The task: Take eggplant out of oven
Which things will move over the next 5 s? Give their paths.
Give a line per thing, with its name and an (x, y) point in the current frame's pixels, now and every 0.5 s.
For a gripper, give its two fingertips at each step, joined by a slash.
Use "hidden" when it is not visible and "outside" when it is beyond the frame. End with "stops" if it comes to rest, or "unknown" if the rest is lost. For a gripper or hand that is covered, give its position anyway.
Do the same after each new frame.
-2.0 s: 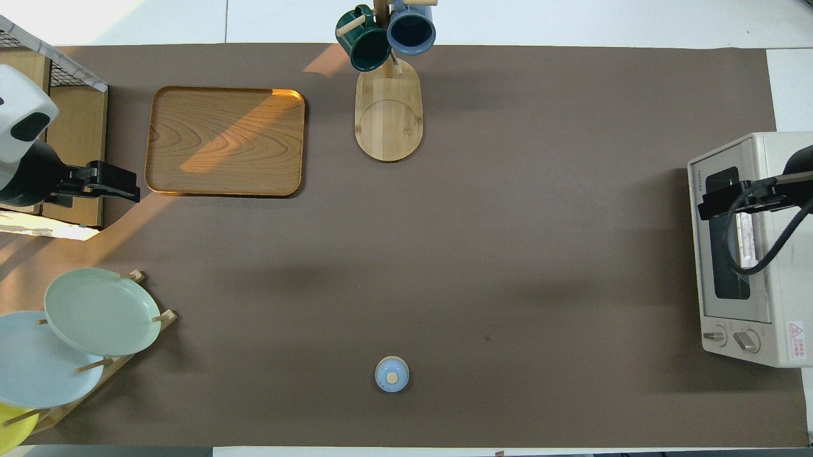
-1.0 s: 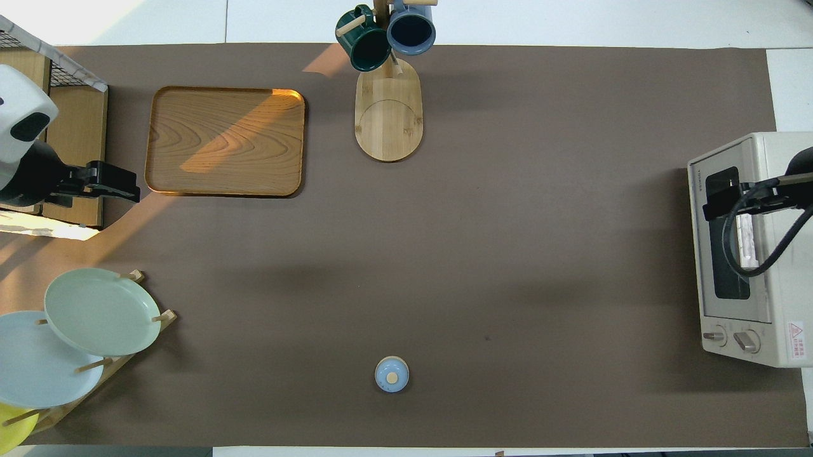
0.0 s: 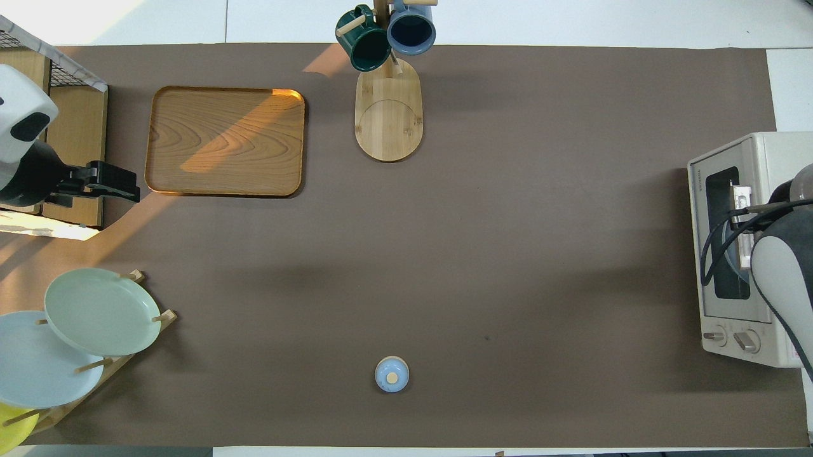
toaster oven door: (729, 231) (719, 231) (680, 234) (661, 238) stops
light blue plate: hidden hidden hidden (744, 242) (744, 242) (744, 242) hidden (703, 239) hidden (587, 258) (430, 259)
purple eggplant: hidden hidden hidden (750, 241) (750, 241) hidden hidden hidden hidden hidden (441, 264)
robot's right gripper: (749, 228)/(748, 228) (727, 233)/(727, 233) (636, 232)/(635, 232) (610, 234)/(610, 235) (608, 234)/(601, 235) (644, 221)/(600, 223) (657, 229)/(615, 232) (681, 243)/(644, 245) (632, 240)/(631, 240) (505, 248)/(504, 248) (382, 265)/(381, 265)

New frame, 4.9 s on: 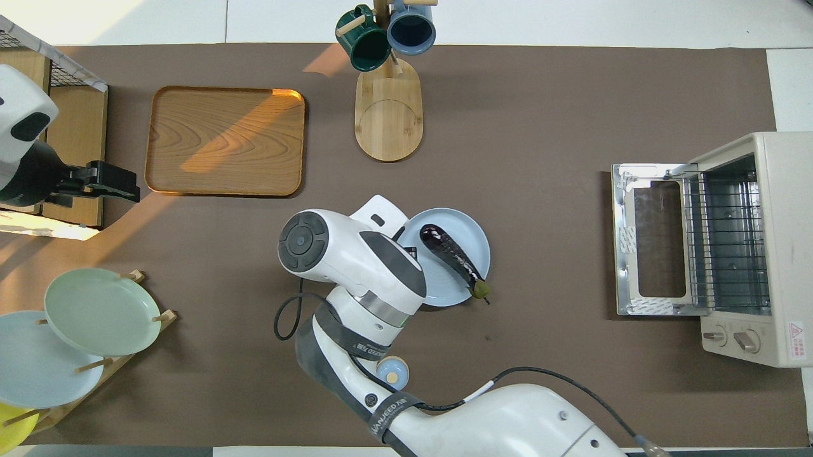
toaster oven door: (658, 239) (658, 239) (658, 239) (658, 239) (658, 239) (658, 239) (658, 239) (658, 239) (661, 238) hidden (727, 231)
light blue plate: (442, 256) (392, 265) stops
purple eggplant: (455, 260) (395, 275) (393, 274) (393, 274) (393, 274) (393, 274) (393, 274) (393, 274) (393, 276) (363, 253) (276, 212)
robot's left gripper: (132, 193)/(68, 198) (132, 193)/(68, 198) (132, 193)/(68, 198) (132, 193)/(69, 198) (190, 199)/(127, 211) (339, 225)/(288, 248) (394, 228)/(358, 258) (395, 235)/(362, 263) (392, 248)/(372, 263) (382, 236)/(365, 249) (278, 179)/(258, 185)
robot's right gripper: (396, 261)/(395, 261) (347, 270)/(346, 270) (346, 237)/(322, 234) (418, 216)/(418, 216) (542, 228)/(541, 228) (584, 234)/(584, 234) (596, 243)/(596, 243) (607, 245)/(606, 245) (613, 244)/(612, 244) (659, 237)/(659, 237) (735, 234)/(735, 234)

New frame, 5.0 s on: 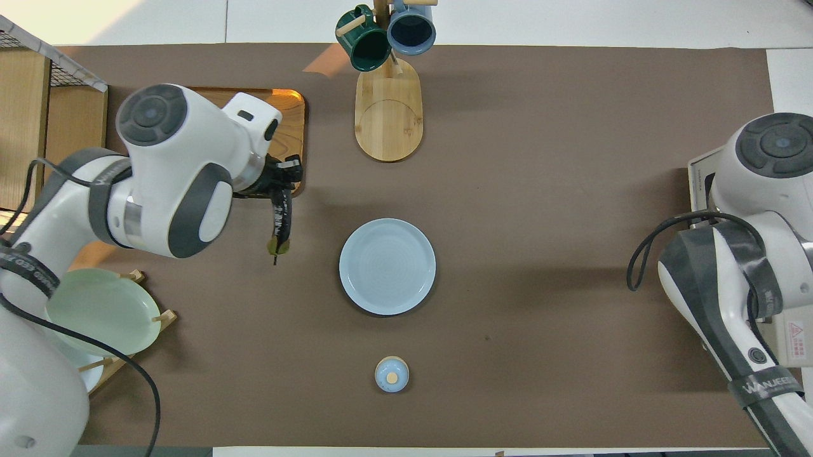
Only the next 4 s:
purple eggplant: (281, 216) (221, 167) (227, 149) stops
robot's left gripper: (291, 182)/(270, 189) (227, 137)/(207, 142) (234, 124)/(216, 128) (233, 113)/(192, 122) (162, 116)/(110, 129) (137, 180)/(77, 192) (145, 221)/(85, 224) (122, 220)/(55, 221) (125, 214)/(58, 215)
robot's right gripper: (733, 234)/(732, 234) (749, 244)/(747, 244) (755, 226)/(713, 228) (751, 214)/(685, 221) (747, 217)/(683, 221) (755, 212)/(690, 215) stops

